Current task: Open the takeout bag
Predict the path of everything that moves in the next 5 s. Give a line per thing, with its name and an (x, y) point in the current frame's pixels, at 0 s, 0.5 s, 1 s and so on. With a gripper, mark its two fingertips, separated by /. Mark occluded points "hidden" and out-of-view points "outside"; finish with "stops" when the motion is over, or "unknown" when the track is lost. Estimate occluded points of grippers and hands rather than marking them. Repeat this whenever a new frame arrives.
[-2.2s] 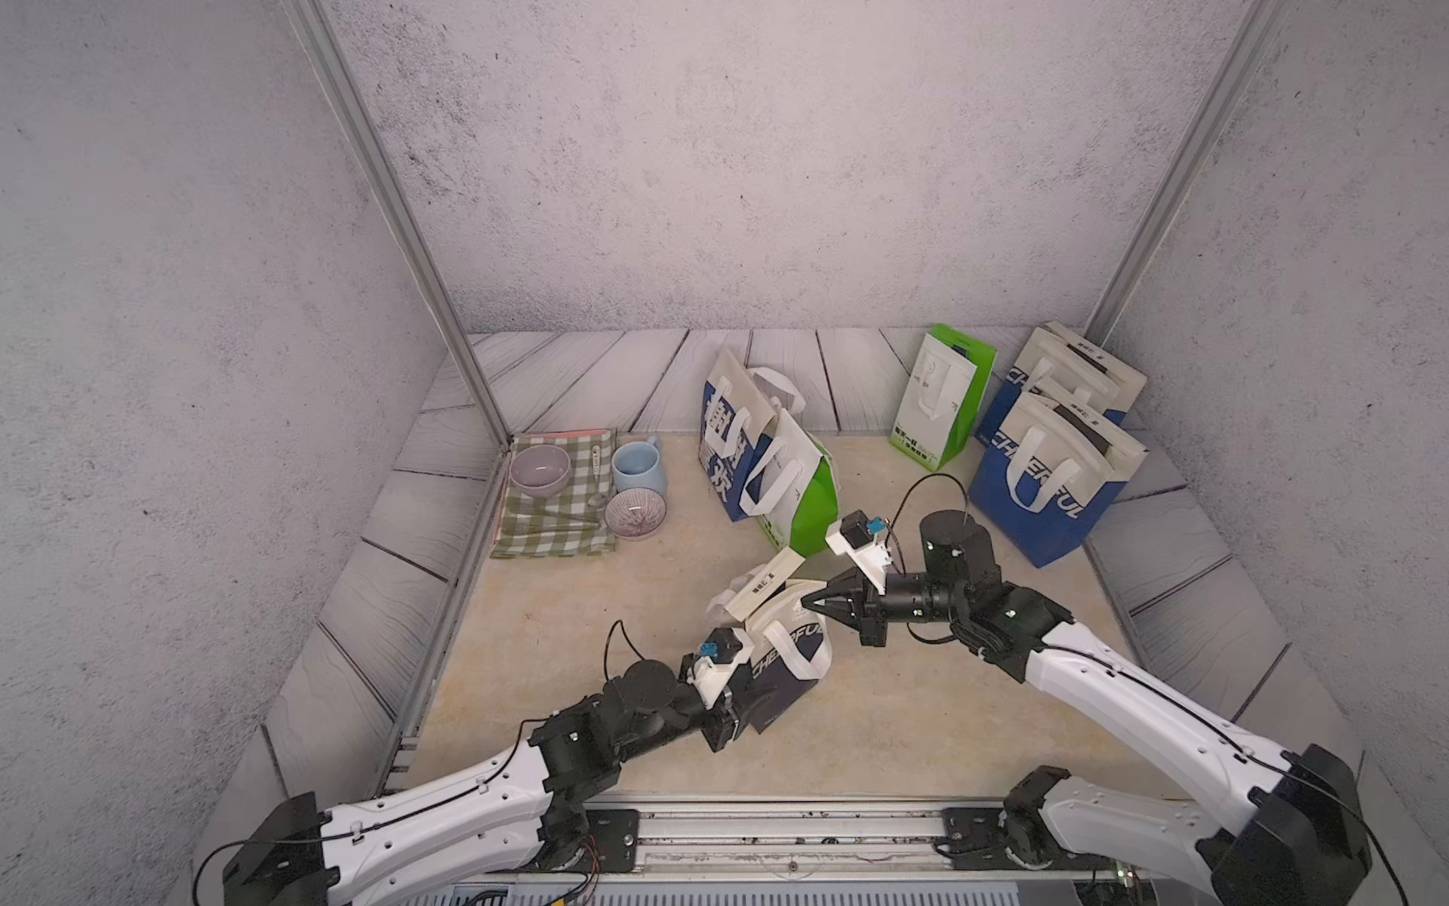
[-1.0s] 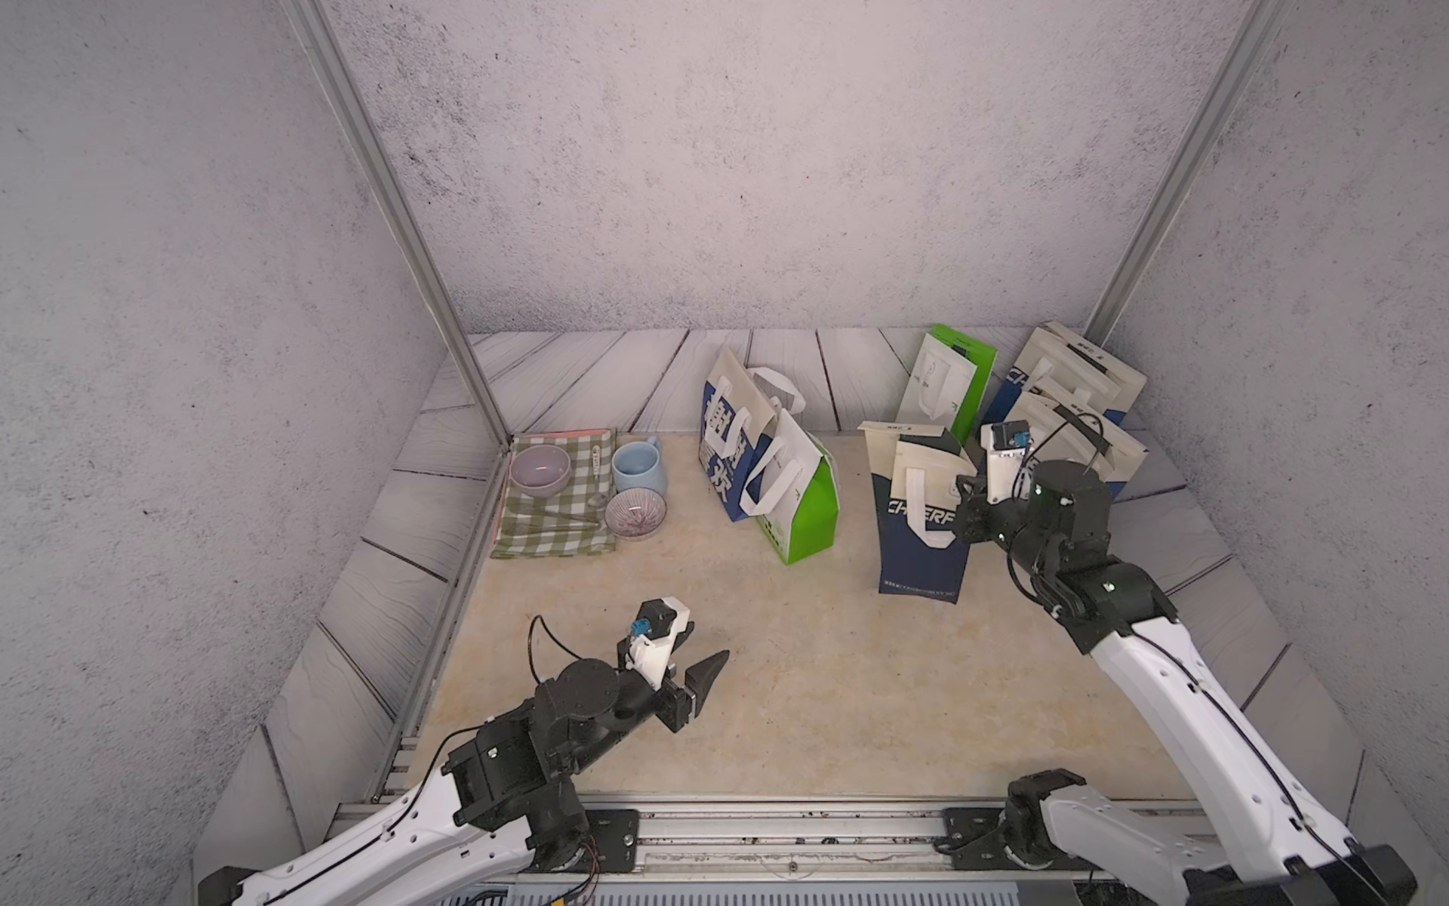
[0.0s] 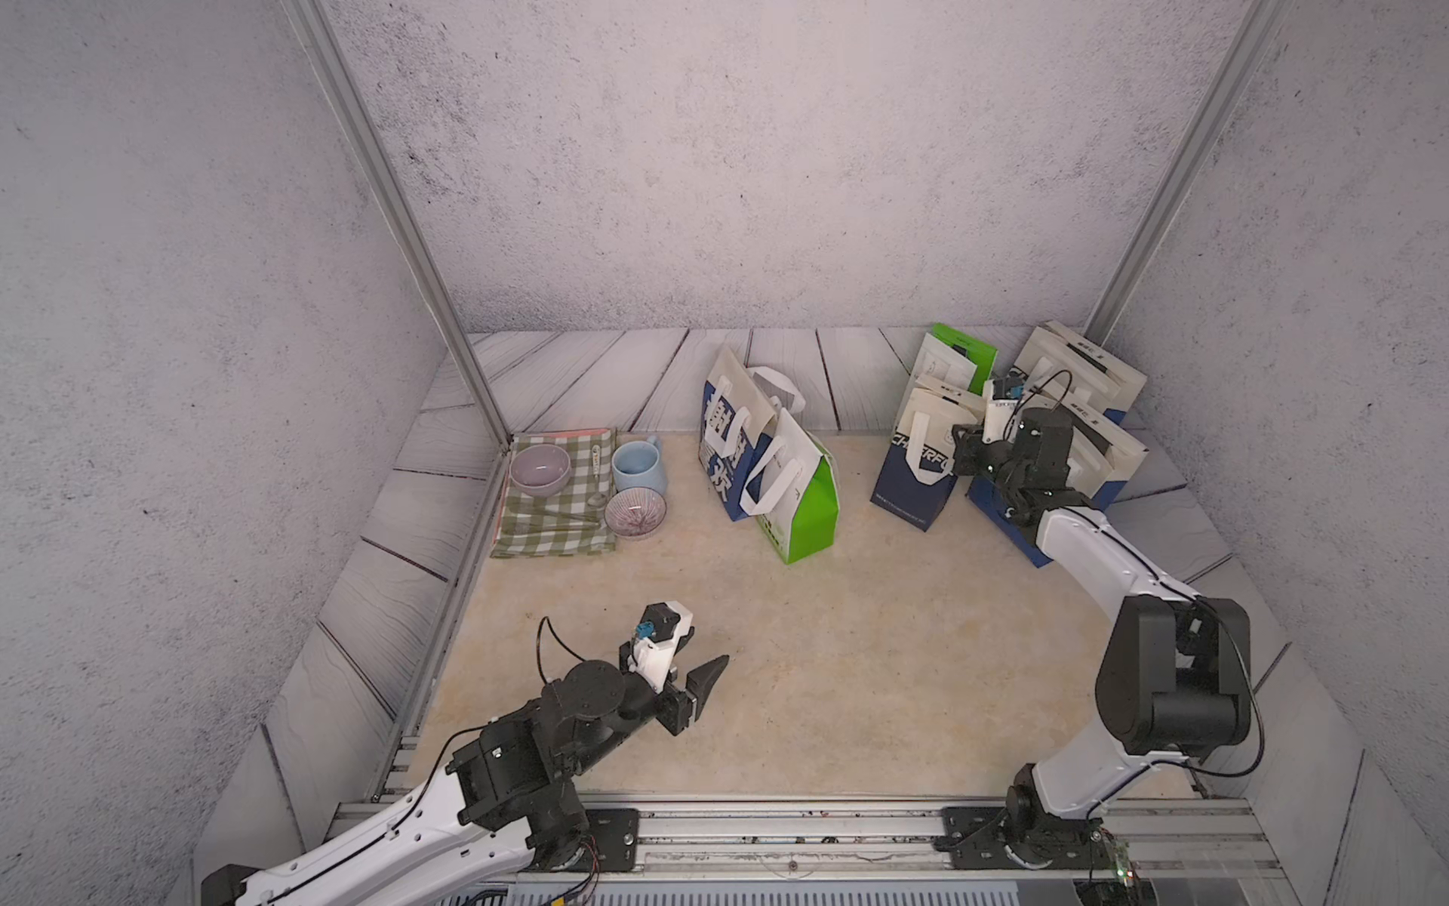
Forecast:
green and white takeout bag: (792, 489) (792, 489) (792, 489) (790, 489) (779, 495) (790, 496) (792, 502) (786, 520) (795, 537) stops
robot's right gripper: (953, 429)/(961, 429) (947, 421)/(977, 420) (850, 493)/(875, 483) (807, 499)/(830, 487) (772, 518)/(792, 505) (778, 513)/(802, 502) (796, 513)/(798, 512) (785, 549)/(792, 547) (780, 561)/(801, 546) (859, 515)/(883, 505) (830, 506)/(845, 492)

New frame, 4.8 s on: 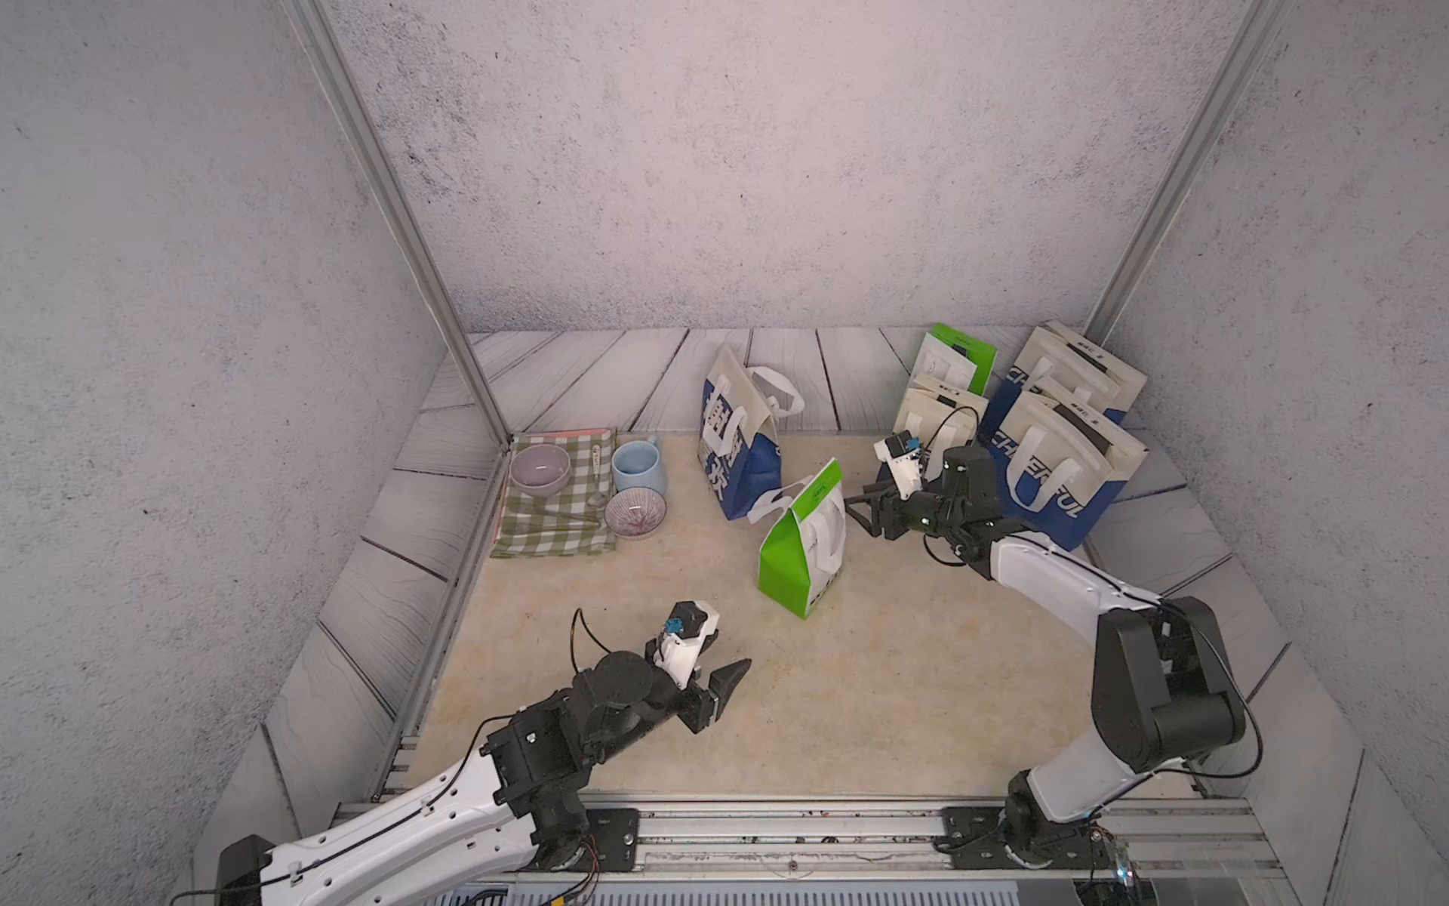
robot's left gripper: (718, 635)/(749, 662) (724, 639)/(753, 668) (723, 638)/(752, 666) (731, 610)/(761, 636) (748, 562)/(772, 585) (775, 562)/(789, 582) (799, 586)/(810, 602) (809, 586)/(810, 587) (812, 586)/(813, 587) (806, 581)/(819, 594) (811, 560)/(828, 573)
robot's right gripper: (840, 504)/(861, 492) (822, 525)/(832, 512) (811, 575)/(822, 562) (846, 583)/(870, 570) (863, 589)/(888, 576) (865, 595)/(890, 581) (871, 583)/(894, 573) (857, 534)/(868, 545) (823, 508)/(828, 526) stops

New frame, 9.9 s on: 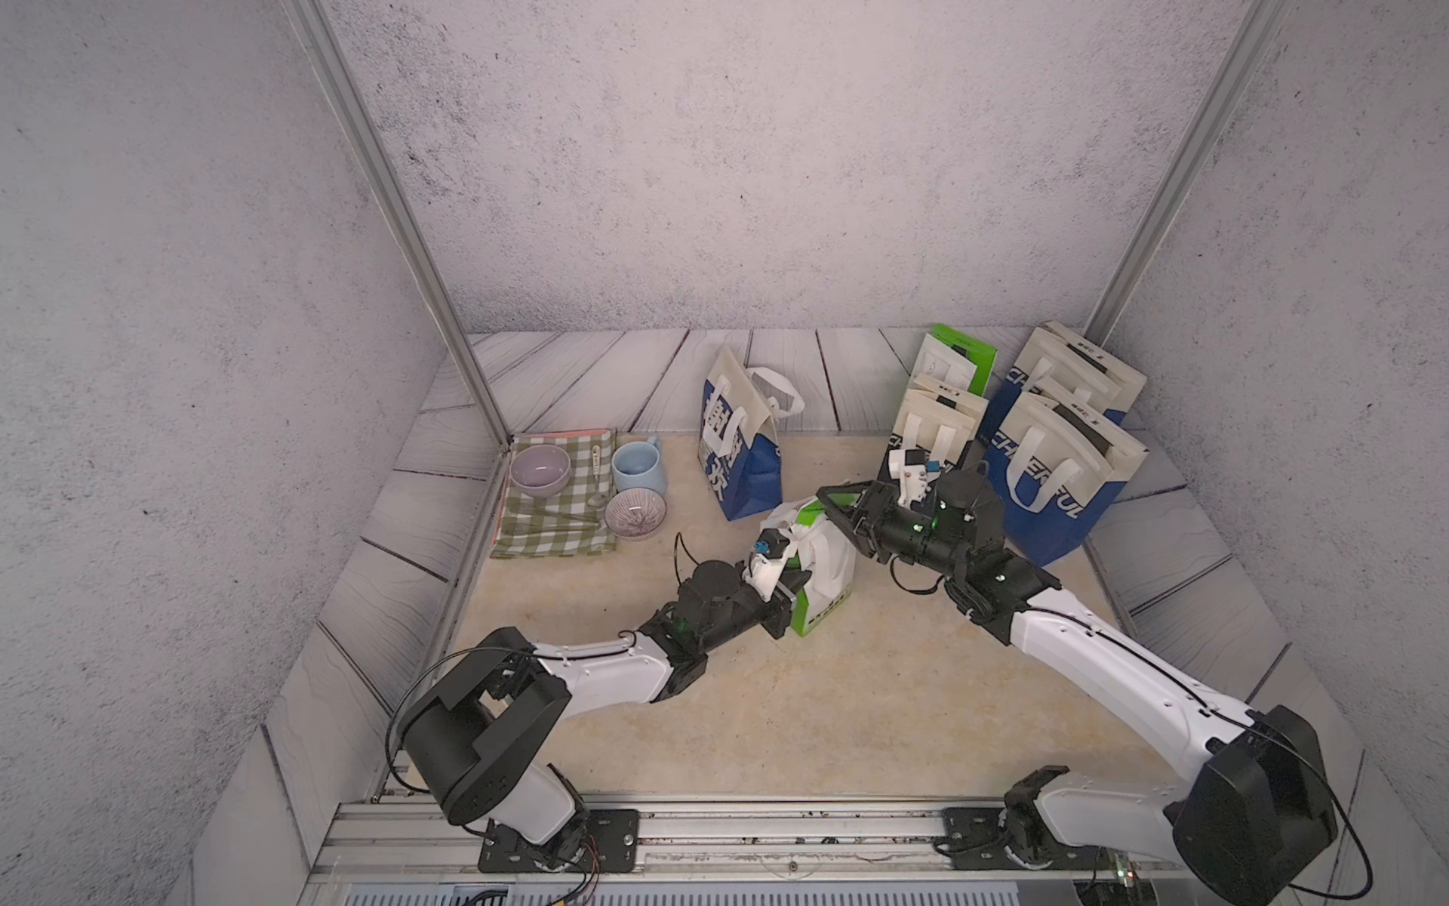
robot's right gripper: (820, 491)/(828, 508) (847, 497)/(854, 516) (844, 492)/(850, 510) (839, 491)/(843, 505) (839, 492)/(840, 495) (839, 487)/(839, 488) (852, 487)/(856, 501) (849, 500)/(855, 515) (847, 487)/(850, 499) stops

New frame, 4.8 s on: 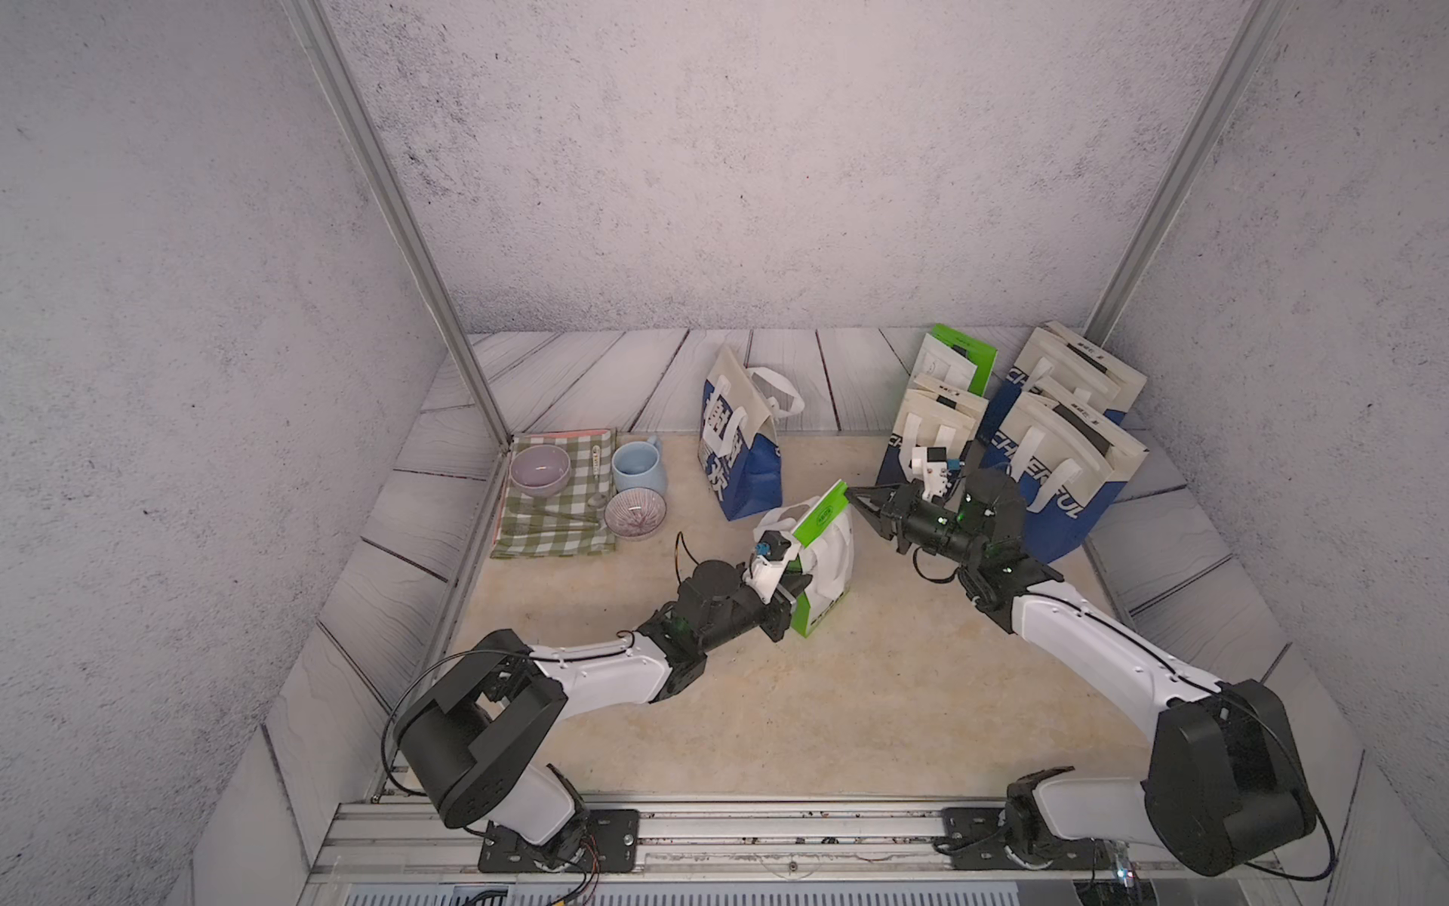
green and white takeout bag: (811, 557) (814, 557) (818, 561) (824, 566) (830, 572) (832, 576) (833, 579) (833, 574) (866, 528) (901, 506) (916, 511)
robot's left gripper: (810, 576)/(811, 577) (810, 574)/(811, 575) (811, 577)/(811, 578) (811, 583)/(812, 584) (811, 592)/(811, 593) (808, 595)/(809, 596) (805, 596)/(806, 597) (784, 573)/(805, 595) (715, 569)/(743, 592) (668, 603)/(699, 629) (665, 616)/(696, 641)
robot's right gripper: (845, 493)/(845, 493) (845, 485)/(845, 486) (847, 474)/(847, 475) (858, 443)/(864, 463) (900, 478)/(926, 478) (894, 540)/(919, 533) (853, 568)/(875, 554) (857, 559)/(857, 559) (898, 505)/(898, 505) (948, 487)/(949, 487) (939, 484)/(966, 478)

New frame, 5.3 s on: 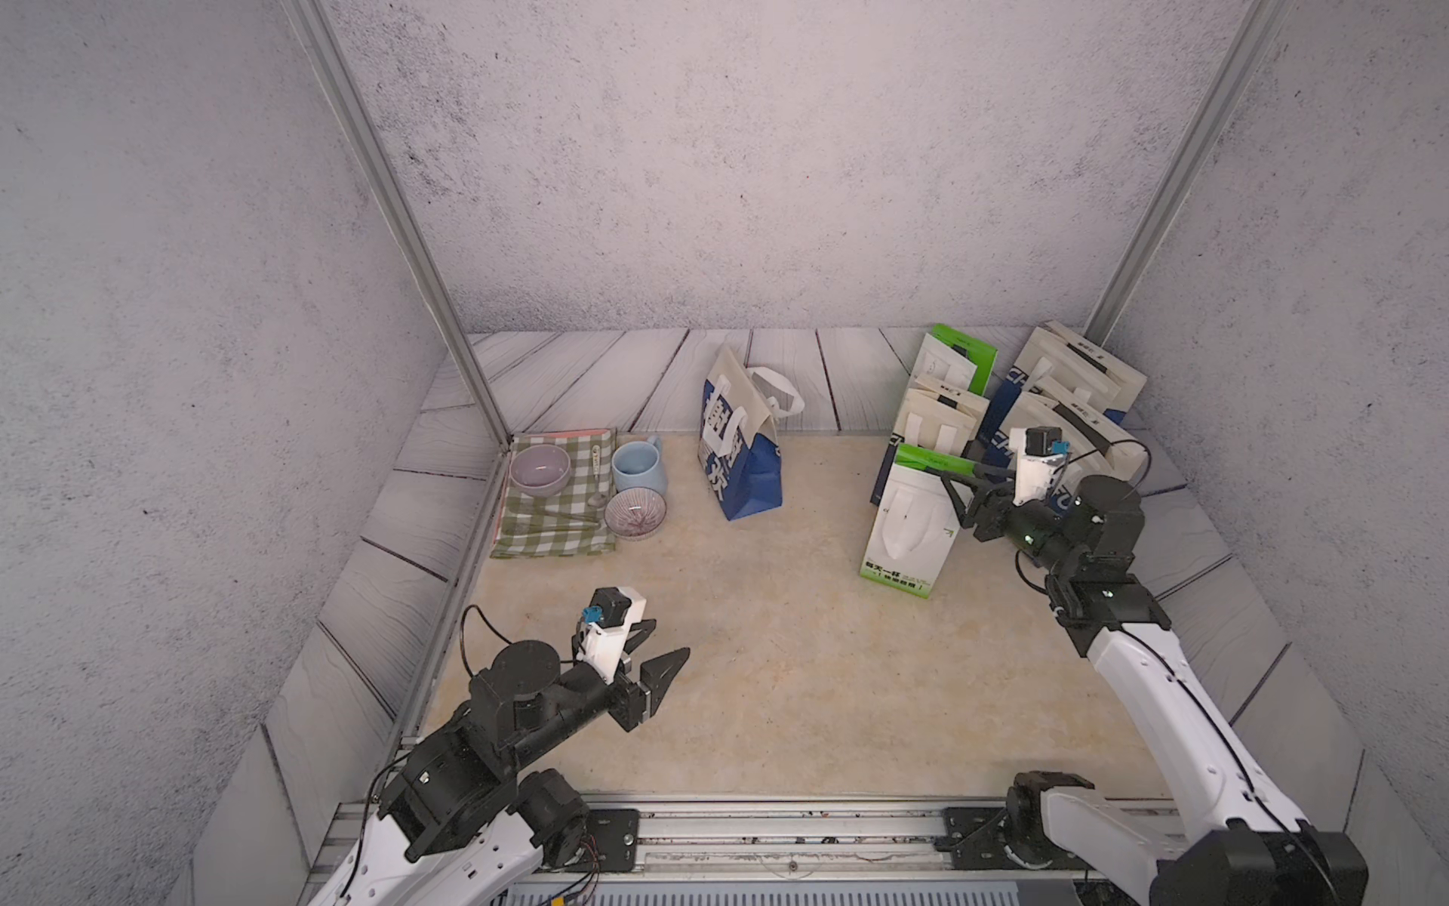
large blue and cream takeout bag: (738, 435) (738, 435) (738, 435) (737, 436) (738, 443) (732, 501) (721, 555) stops
robot's left gripper: (657, 625)/(688, 651) (657, 627)/(688, 653) (656, 628)/(688, 654) (656, 628)/(688, 654) (657, 628)/(688, 654) (657, 629)/(689, 655) (667, 629)/(696, 652) (666, 626)/(695, 645) (669, 622)/(699, 638) (711, 611)/(740, 625) (720, 590)/(749, 600)
robot's right gripper: (944, 475)/(972, 469) (842, 459)/(866, 450) (775, 451)/(800, 446) (759, 447)/(780, 439) (762, 447)/(762, 447) (769, 507)/(769, 507) (751, 559)/(758, 556) (725, 601)/(742, 588) (728, 638)/(742, 611) (814, 605)/(837, 587) (818, 601)/(842, 584)

